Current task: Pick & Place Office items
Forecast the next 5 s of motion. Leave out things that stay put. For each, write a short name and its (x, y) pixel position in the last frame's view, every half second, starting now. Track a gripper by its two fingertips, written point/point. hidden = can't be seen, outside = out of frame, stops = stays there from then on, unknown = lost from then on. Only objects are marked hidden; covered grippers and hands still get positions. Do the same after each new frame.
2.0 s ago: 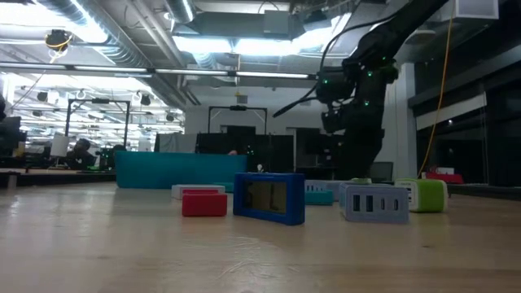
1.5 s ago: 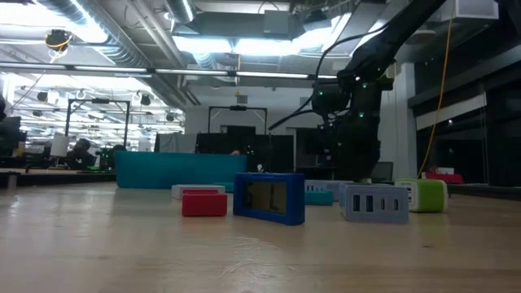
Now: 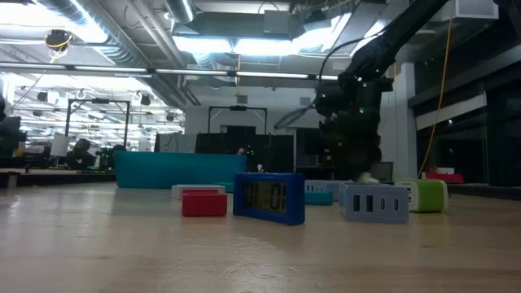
green and white charger: (364, 182) (310, 162) (256, 141) (213, 125) hidden hidden hidden hidden hidden hidden hidden
robot's right gripper: (351, 182)/(353, 185) (272, 99)/(276, 106) (210, 111)/(215, 118) (199, 110)/(212, 127) (216, 78)/(223, 101) (316, 90)/(313, 111) (408, 103)/(384, 124) (462, 154)/(415, 164) (439, 171)/(396, 178) (420, 194)/(386, 196) (417, 208)/(394, 210)

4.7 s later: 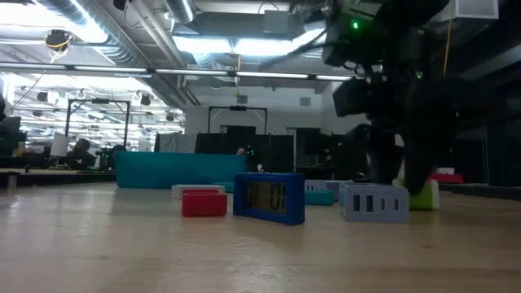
green and white charger: (416, 195) (412, 194) (392, 175) (296, 137) (229, 142) hidden hidden hidden hidden hidden hidden
grey multi-port USB charger: (327, 190) (327, 190) (327, 190) (327, 190) (327, 190) (327, 190) (327, 190) (327, 190) (327, 190) (320, 190) (315, 190)
robot's right gripper: (411, 199)/(385, 200) (411, 207)/(391, 209) (393, 202)/(384, 205) (273, 126)/(276, 133) (208, 132)/(214, 139) (196, 137)/(210, 150) (211, 105)/(222, 121) (302, 127)/(298, 138) (335, 150)/(320, 156) (348, 174)/(323, 181) (322, 162)/(299, 169)

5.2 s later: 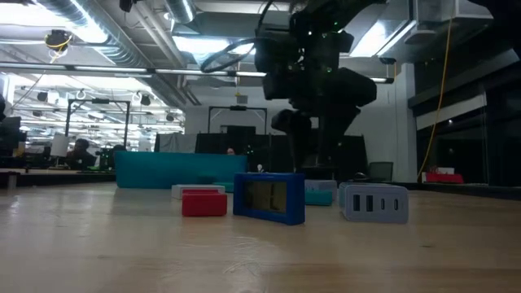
grey multi-port USB charger: (315, 190) (318, 191) (317, 191) (313, 181) (266, 130) (226, 102) (217, 127) hidden hidden hidden hidden
robot's left gripper: outside outside (179, 2)/outside outside outside outside outside outside outside outside outside
robot's right gripper: (321, 162)/(297, 168) (331, 185)/(304, 189) (336, 198)/(310, 200) (324, 196)/(308, 198) (250, 111)/(246, 121) (215, 107)/(221, 117) (204, 111)/(217, 128) (218, 83)/(226, 105) (309, 113)/(307, 137) (338, 79)/(375, 97) (331, 123)/(393, 142)

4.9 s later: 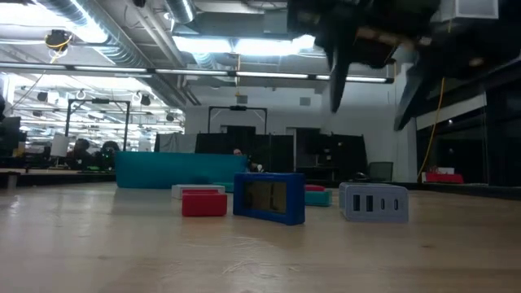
grey multi-port USB charger: (374, 203) (374, 203) (374, 203) (356, 192) (358, 191) (348, 191) (348, 191) (312, 179) (250, 123) (229, 108) (225, 119)
robot's left gripper: outside outside (182, 1)/outside (188, 8)/outside (191, 12)/outside (191, 12)/outside (192, 12)/outside (192, 12)/outside outside (201, 4)/outside (197, 15)/outside
robot's right gripper: (336, 114)/(397, 132) (336, 143)/(407, 161) (332, 159)/(404, 173) (335, 196)/(409, 214) (323, 196)/(378, 211) (316, 193)/(353, 205) (313, 187)/(368, 203) (292, 173)/(317, 184) (219, 89)/(235, 102) (225, 107)/(235, 116) (238, 109)/(244, 116)

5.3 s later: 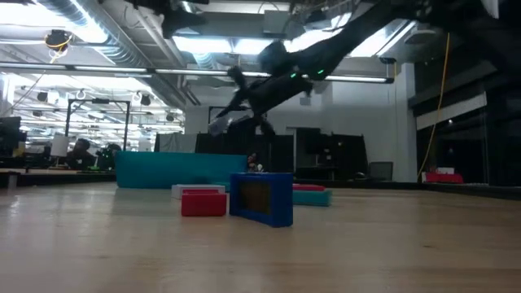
grey multi-port USB charger: (219, 125) (212, 120) (209, 121) hidden hidden hidden hidden hidden hidden hidden hidden
flat white box: (198, 192) (198, 192) (198, 192) (198, 192) (198, 192) (198, 192) (198, 192) (198, 192) (197, 192) (274, 112) (390, 38)
robot's left gripper: (208, 21)/(210, 2) (212, 20)/(215, 1) (212, 20)/(215, 2) (212, 19)/outside (210, 87)/(217, 73) (203, 110)/(207, 99) (189, 159)/(201, 154) (191, 183)/(204, 181) (186, 203)/(200, 205) (274, 135)/(283, 122) (382, 60)/(387, 39)
robot's right gripper: (218, 116)/(223, 125) (208, 112)/(214, 119) (202, 103)/(217, 123) (201, 64)/(211, 88) outside outside outside outside outside outside outside

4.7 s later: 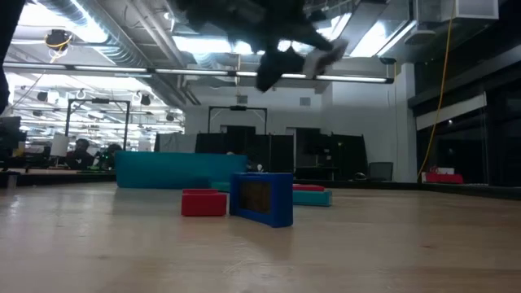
flat white box: (325, 59) (433, 24) hidden hidden hidden hidden hidden hidden hidden hidden hidden
blue digital clock: (261, 199) (261, 199) (261, 199) (261, 199) (261, 199) (261, 199) (261, 199) (261, 199) (261, 199) (284, 180) (370, 91)
robot's left gripper: (324, 75)/(330, 56) (436, 35)/(442, 10) outside outside outside outside (358, 104)/(353, 89) (278, 137)/(245, 114) (287, 178)/(244, 164) (271, 211)/(262, 210) (380, 106)/(379, 101)

